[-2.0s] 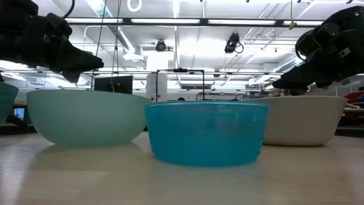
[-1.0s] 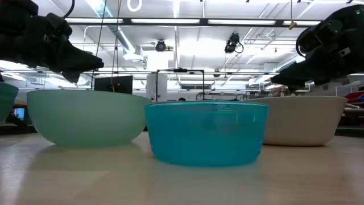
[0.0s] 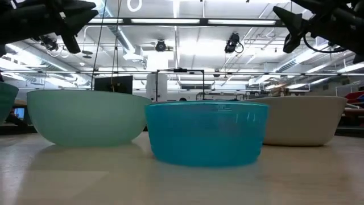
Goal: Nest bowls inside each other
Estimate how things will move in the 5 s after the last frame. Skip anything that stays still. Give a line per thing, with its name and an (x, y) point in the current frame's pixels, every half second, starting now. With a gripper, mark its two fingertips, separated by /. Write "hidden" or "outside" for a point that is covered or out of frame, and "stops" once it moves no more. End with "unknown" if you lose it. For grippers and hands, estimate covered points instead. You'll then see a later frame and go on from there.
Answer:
large light green bowl: (90, 117) (90, 117) (90, 117) (90, 117) (90, 117) (90, 117) (90, 117) (92, 117) (100, 118) stops
dark green bowl: (0, 106) (0, 106) (0, 106) (0, 106) (0, 106) (0, 106) (0, 106) (0, 103) (0, 99) stops
robot's left gripper: (97, 11)/(95, 5) (107, 9)/(107, 4) (98, 40)/(96, 38) outside outside outside outside outside outside outside outside
robot's right gripper: outside/(275, 6) outside (260, 35)/(263, 38) (314, 22)/(315, 26) (348, 1)/(347, 10) (347, 9)/(346, 18) (344, 10)/(344, 18) (344, 10)/(343, 18) (341, 10)/(341, 18) stops

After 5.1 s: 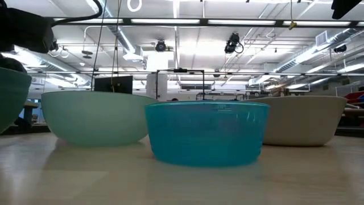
large light green bowl: (100, 118) (100, 118) (100, 118) (100, 118) (100, 118) (100, 118) (100, 118) (100, 118) (105, 118) (111, 118) (110, 118)
beige bowl: (293, 121) (293, 121) (293, 121) (293, 121) (293, 121) (295, 120) (278, 84) (199, 33) (128, 50) (124, 73) hidden
robot's left gripper: outside outside (2, 68)/outside outside outside outside outside outside outside outside outside
robot's right gripper: (340, 10)/(340, 18) (339, 10)/(339, 18) (329, 10)/(329, 17) (308, 29)/(309, 36) (274, 62)/(274, 73) (314, 137)/(308, 140) (302, 108)/(302, 109) outside (109, 54)/(109, 54) (110, 39)/(113, 45) (184, 44)/(185, 45)

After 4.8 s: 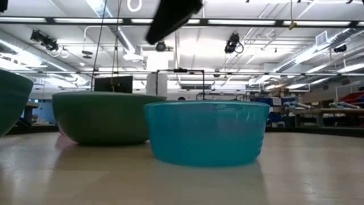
pink bowl: hidden hidden hidden hidden hidden (163, 45) (134, 31) (132, 43) (130, 55) (111, 94) (111, 107)
robot's left gripper: outside (62, 3)/outside (59, 15)/(56, 7) (60, 15)/(57, 6) (61, 15)/(58, 6) (61, 15)/(58, 6) (60, 14)/(58, 6) (60, 14)/(58, 6) (60, 14)/(58, 6) (61, 14)/(58, 6) outside
robot's right gripper: (150, 42)/(152, 43) (195, 61)/(195, 64) (186, 84)/(186, 87) (183, 111)/(183, 111) (186, 112)/(186, 112) (157, 34)/(157, 34) (125, 14)/(125, 14) (123, 16)/(125, 21) (121, 13)/(123, 20) (117, 23)/(120, 32) (175, 53)/(176, 54)

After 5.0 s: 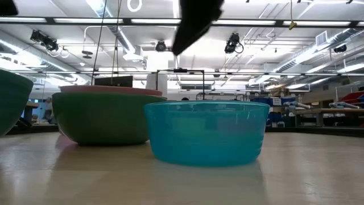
dark green bowl: (0, 103) (0, 103) (0, 103) (0, 103) (42, 57) (80, 47) (108, 86) (111, 86) stops
robot's left gripper: outside outside outside outside outside (97, 55)/(97, 55) (101, 74)/(103, 73) (102, 70)/(107, 65) (98, 56)/(103, 51) (103, 70)/(109, 67) (104, 57)/(110, 52)
robot's right gripper: (175, 53)/(176, 54) (235, 26)/(233, 30) (239, 21)/(237, 25) (239, 21)/(238, 25) (239, 21)/(237, 25) (235, 26)/(234, 29) stops

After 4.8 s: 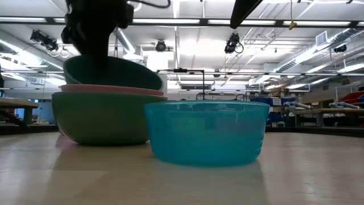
dark green bowl: (112, 85) (114, 88) (115, 92) stops
small orange bowl: hidden hidden hidden hidden hidden hidden hidden hidden (209, 88) (157, 27) (135, 34)
robot's left gripper: (100, 72)/(105, 69) (119, 45)/(125, 39) (117, 75)/(124, 72) (125, 54)/(130, 46) outside outside outside outside outside (77, 7)/(79, 0) (77, 7)/(80, 0)
robot's right gripper: (233, 26)/(233, 29) (232, 27)/(232, 29) (231, 27)/(231, 30) (230, 29)/(230, 31) (238, 72)/(241, 71) (223, 112)/(228, 112) (227, 121)/(232, 121) (222, 131)/(224, 131) (195, 88)/(195, 88) outside (118, 34)/(118, 35)

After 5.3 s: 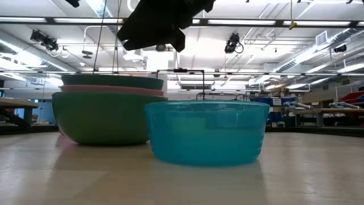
translucent blue bowl: (206, 133) (206, 133) (206, 133) (207, 133) (218, 126) (204, 89) (131, 24) (116, 85) hidden hidden hidden
robot's left gripper: (78, 7)/(81, 0) (77, 7)/(80, 0) (77, 7)/(80, 0) (77, 7)/outside (78, 6)/outside (78, 6)/outside (83, 4)/outside (83, 4)/outside (83, 4)/outside (79, 35)/(80, 35) (74, 84)/(64, 86)
robot's right gripper: (120, 37)/(125, 46) (224, 67)/(224, 72) (227, 81)/(229, 91) (228, 110)/(231, 119) (225, 128)/(226, 131) (201, 62)/(201, 62) (139, 39)/(139, 39) (132, 77)/(134, 80) (144, 54)/(150, 59) (210, 20)/(213, 23) (234, 17)/(235, 22)

